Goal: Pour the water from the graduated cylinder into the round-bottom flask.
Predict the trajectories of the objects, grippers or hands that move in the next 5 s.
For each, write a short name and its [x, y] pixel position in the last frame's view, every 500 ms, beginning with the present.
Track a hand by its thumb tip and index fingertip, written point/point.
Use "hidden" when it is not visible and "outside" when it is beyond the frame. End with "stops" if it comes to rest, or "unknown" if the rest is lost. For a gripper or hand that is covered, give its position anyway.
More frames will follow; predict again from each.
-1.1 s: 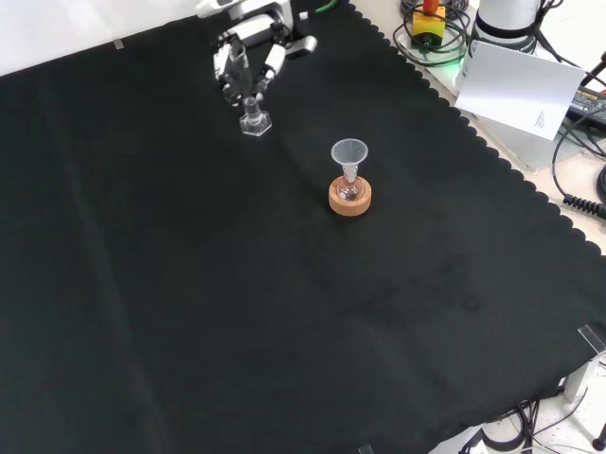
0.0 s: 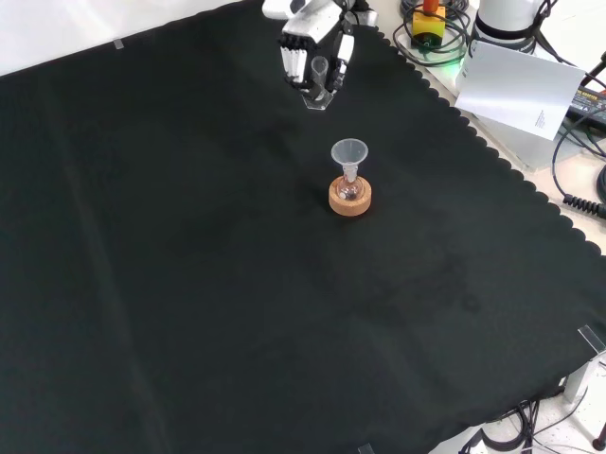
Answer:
clear graduated cylinder: [318, 82] [330, 92] [336, 97] [341, 103] stops
white five-fingered robot hand: [334, 88]/[307, 86] [347, 101]/[319, 103] [354, 108]/[328, 115] [358, 112]/[332, 124] [359, 112]/[332, 126] [358, 112]/[331, 127] stops

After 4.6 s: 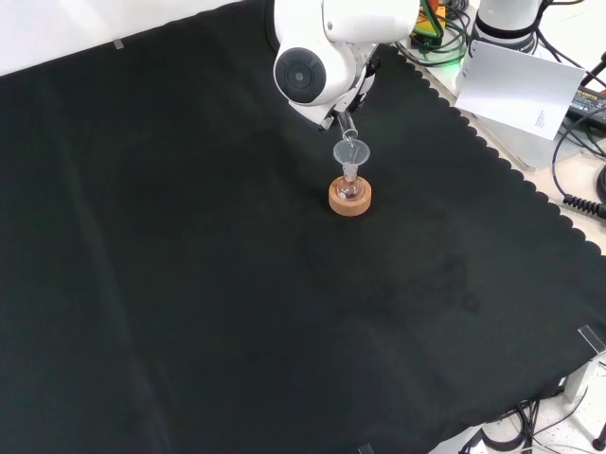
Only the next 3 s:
clear graduated cylinder: [340, 108] [341, 108] [341, 108] [341, 108] [342, 108] [340, 104] [335, 96]
white five-fingered robot hand: [355, 109]/[329, 126] [355, 108]/[329, 126] [355, 108]/[329, 126] [355, 108]/[330, 126] [356, 108]/[330, 126] [355, 104]/[329, 121] [351, 98]/[325, 112]

